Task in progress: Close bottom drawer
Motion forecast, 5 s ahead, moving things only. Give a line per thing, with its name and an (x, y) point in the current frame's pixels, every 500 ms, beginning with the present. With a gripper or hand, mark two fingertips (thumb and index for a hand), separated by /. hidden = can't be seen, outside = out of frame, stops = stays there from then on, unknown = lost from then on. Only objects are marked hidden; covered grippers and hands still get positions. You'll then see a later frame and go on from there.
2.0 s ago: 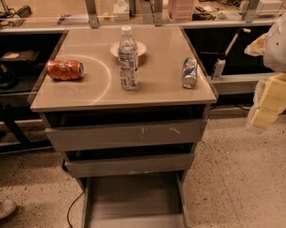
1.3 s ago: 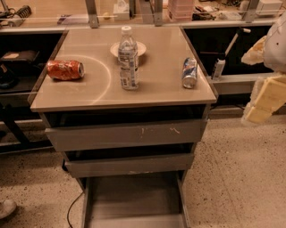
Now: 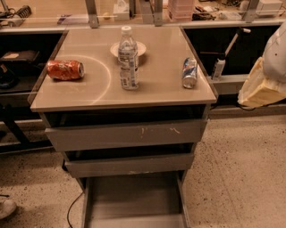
robot gripper with yellow fingers: (240, 93)/(239, 102) (234, 128)/(234, 136) (224, 175)/(224, 182) (223, 191)/(223, 198) (219, 201)/(219, 208) (207, 225)/(206, 226) outside outside outside outside outside
human hand: outside (1, 168)/(4, 169) outside outside (1, 162)/(4, 156) (9, 167)/(15, 158) outside (4, 167)/(9, 158) outside outside outside

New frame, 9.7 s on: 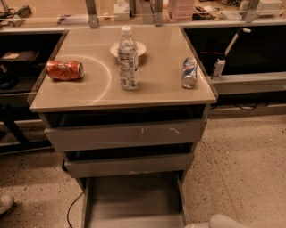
gray drawer: (135, 205) (135, 205) (135, 205) (135, 205) (135, 204) (135, 202) (134, 200) stops
robot gripper with yellow fingers: outside outside outside outside outside (164, 224)/(164, 226) (160, 221)/(160, 225) (156, 217)/(157, 222) (159, 220)/(159, 224) (163, 224)/(163, 226) (163, 222)/(163, 225)

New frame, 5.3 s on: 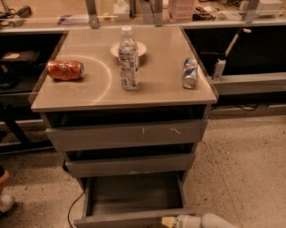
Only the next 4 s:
gray drawer: (134, 199) (134, 197) (134, 194) (134, 191) (133, 189) (133, 187) stops
robot gripper with yellow fingers: (162, 218)/(162, 223) (161, 214)/(161, 218) (160, 209)/(160, 214) (155, 200)/(155, 205) (152, 194)/(152, 199) (149, 190)/(149, 194) (147, 187)/(147, 192) (146, 185)/(146, 189) (144, 182)/(145, 187)
human hand: (1, 177)/(6, 171) (5, 166)/(11, 158) (11, 155)/(17, 148) (13, 149)/(19, 142) (14, 149)/(21, 142) (16, 152)/(23, 145) (19, 147)/(25, 140) outside outside

